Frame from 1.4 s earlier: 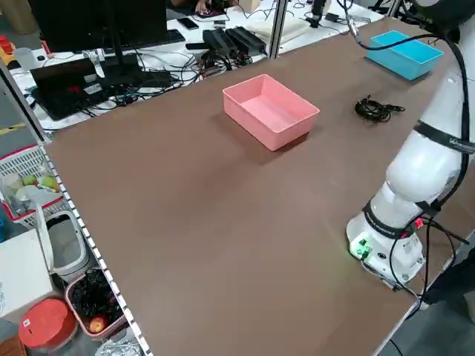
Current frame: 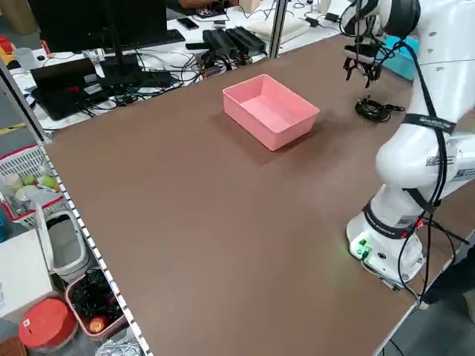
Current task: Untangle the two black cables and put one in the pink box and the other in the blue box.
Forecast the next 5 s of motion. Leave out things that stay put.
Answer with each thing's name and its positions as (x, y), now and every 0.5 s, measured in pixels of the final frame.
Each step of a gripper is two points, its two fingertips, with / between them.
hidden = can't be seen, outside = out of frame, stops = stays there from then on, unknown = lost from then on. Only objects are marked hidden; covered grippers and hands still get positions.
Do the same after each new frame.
coiled black cable bundle: (377, 110) (377, 110) (377, 110) (377, 110) (376, 104) (373, 89) (370, 73) (372, 67) (374, 60) stops
black robot gripper: (347, 80)/(367, 88) (352, 88)/(369, 95) (356, 95)/(369, 101) (360, 102)/(369, 106) (361, 99)/(367, 102) (358, 82)/(363, 85) (355, 65)/(359, 67) (357, 58)/(361, 61) (359, 52)/(364, 54) stops

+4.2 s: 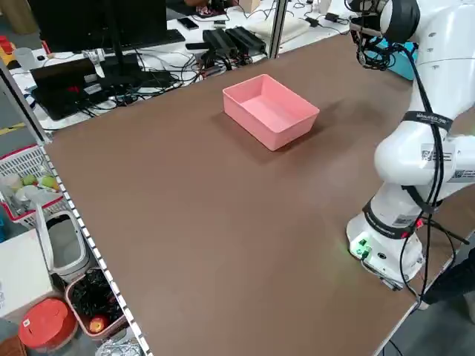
coiled black cable bundle: (375, 58) (374, 58) (374, 60) (374, 63) (373, 63) (372, 61) (369, 61) (361, 72) (335, 65) (303, 75) (278, 89)
black robot gripper: (360, 49)/(364, 51) (359, 49)/(364, 51) (359, 49)/(364, 51) (359, 50)/(364, 52) (358, 50)/(363, 52) (357, 49)/(362, 51) (355, 51)/(359, 53) (347, 62)/(352, 65) (320, 57)/(325, 60) (290, 67)/(294, 69) (268, 76)/(274, 80)

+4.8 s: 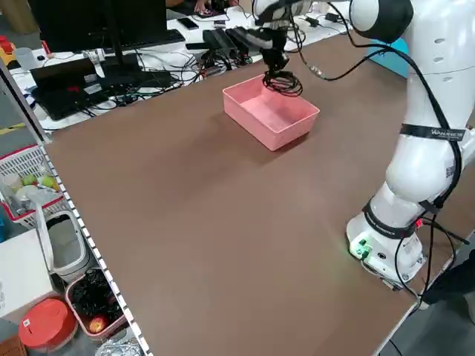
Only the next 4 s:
coiled black cable bundle: (283, 84) (270, 98) (258, 112) stops
black robot gripper: (271, 75)/(275, 77) (265, 79)/(272, 85) (258, 82)/(269, 93) (270, 58)/(283, 64) (276, 36)/(288, 43) outside outside outside outside

